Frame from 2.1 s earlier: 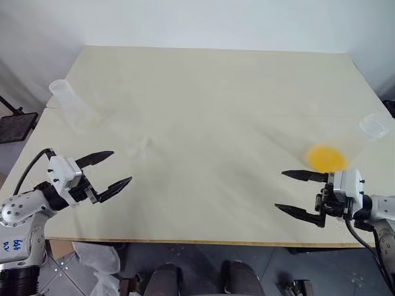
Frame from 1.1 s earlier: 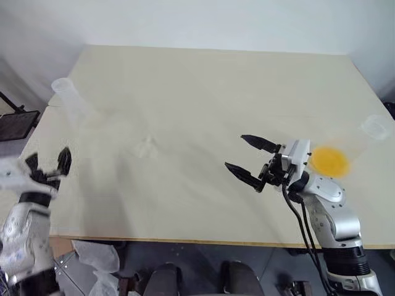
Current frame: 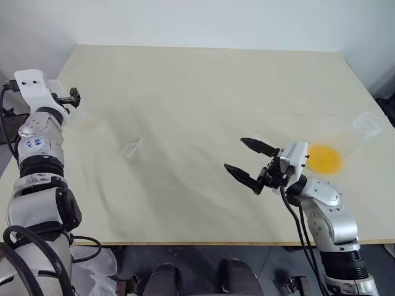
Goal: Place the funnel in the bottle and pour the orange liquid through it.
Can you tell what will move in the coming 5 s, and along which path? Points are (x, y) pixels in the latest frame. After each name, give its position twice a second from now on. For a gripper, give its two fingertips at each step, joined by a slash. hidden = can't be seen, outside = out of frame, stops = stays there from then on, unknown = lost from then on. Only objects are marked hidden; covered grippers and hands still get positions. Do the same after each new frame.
translucent conical flask: (75, 108) (80, 94) (136, 101) (215, 133) (219, 147) stops
small clear funnel: (141, 149) (141, 149) (141, 149) (141, 149) (141, 149) (141, 149) (141, 149) (141, 149) (141, 149) (141, 148) (143, 138)
left gripper: (48, 90)/(75, 88) (50, 74)/(76, 73) (117, 78)/(137, 84) (217, 109)/(227, 126) (227, 122)/(234, 142) (210, 117)/(218, 142) (136, 117)/(150, 140) (75, 162)/(100, 175) (130, 158)/(152, 169) (134, 140)/(152, 145) (142, 131)/(145, 133)
right gripper: (240, 139)/(223, 164) (244, 140)/(226, 165) (266, 147)/(245, 171) (296, 156)/(271, 181) (297, 159)/(271, 183) (291, 156)/(267, 181) (262, 152)/(247, 183) (233, 156)/(226, 190) (235, 157)/(227, 190) (238, 159)/(228, 190) (246, 157)/(233, 187)

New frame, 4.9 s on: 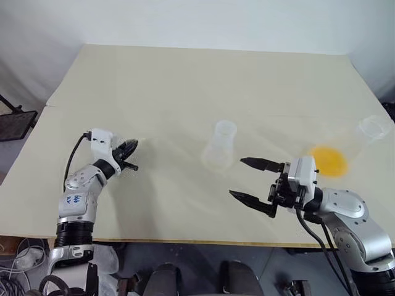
small clear funnel: (138, 147) (164, 99) (221, 121) (223, 123) stops
large clear plastic bottle: (346, 145) (346, 145) (346, 145) (346, 145) (346, 145) (346, 145) (346, 145) (346, 145) (346, 145) (340, 143) (297, 112)
left gripper: (135, 140)/(138, 142) (172, 96)/(174, 100) (219, 115)/(221, 119) (231, 119)/(228, 128) (214, 107)/(212, 134) (184, 126)/(188, 154) (182, 135)/(187, 162) (184, 136)/(190, 164) (183, 136)/(190, 164) (183, 136)/(189, 164) (184, 132)/(192, 161)
right gripper: (239, 160)/(229, 191) (271, 144)/(251, 172) (278, 152)/(252, 175) (275, 154)/(249, 176) (300, 153)/(271, 172) (370, 173)/(332, 181) (387, 162)/(351, 162) (380, 141)/(346, 137) (375, 128)/(344, 124) (366, 119)/(337, 117) (312, 85)/(283, 94)

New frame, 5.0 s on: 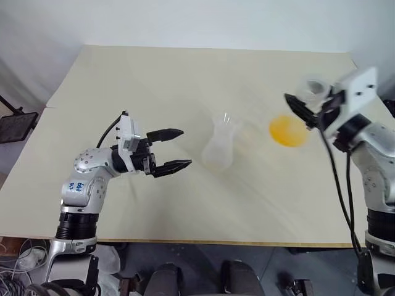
large clear plastic bottle: (299, 113) (276, 105) (275, 94) (272, 83) (266, 81) (261, 81) (262, 73) (264, 69) (265, 66) stops
left gripper: (184, 132)/(192, 161) (186, 130)/(196, 158) (188, 128)/(199, 156) (189, 129)/(200, 156) (189, 129)/(200, 156) (191, 128)/(202, 155) stops
right gripper: (315, 86)/(285, 94) (269, 81)/(254, 104) (249, 81)/(245, 107) (240, 76)/(241, 107) (233, 79)/(238, 111) (227, 82)/(234, 115) (225, 78)/(235, 113) (228, 80)/(238, 113) (227, 77)/(239, 111) stops

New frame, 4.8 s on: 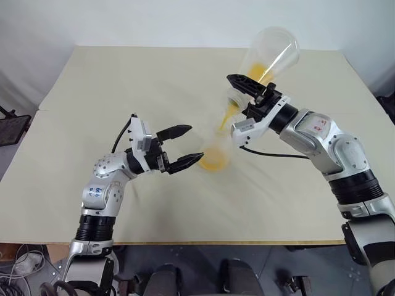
large clear plastic bottle: (265, 65) (265, 63) (266, 60) (266, 58) (263, 59) (263, 60) (268, 60) (294, 85) (329, 128) (344, 147) (345, 149)
right gripper: (226, 76)/(239, 110) (226, 75)/(239, 109) (226, 73)/(239, 108) (225, 72)/(238, 107) (223, 74)/(237, 108) (224, 74)/(237, 107) (234, 63)/(240, 101) (293, 67)/(278, 85) (353, 102)/(324, 102) (375, 112)/(345, 113) (391, 102)/(357, 104)

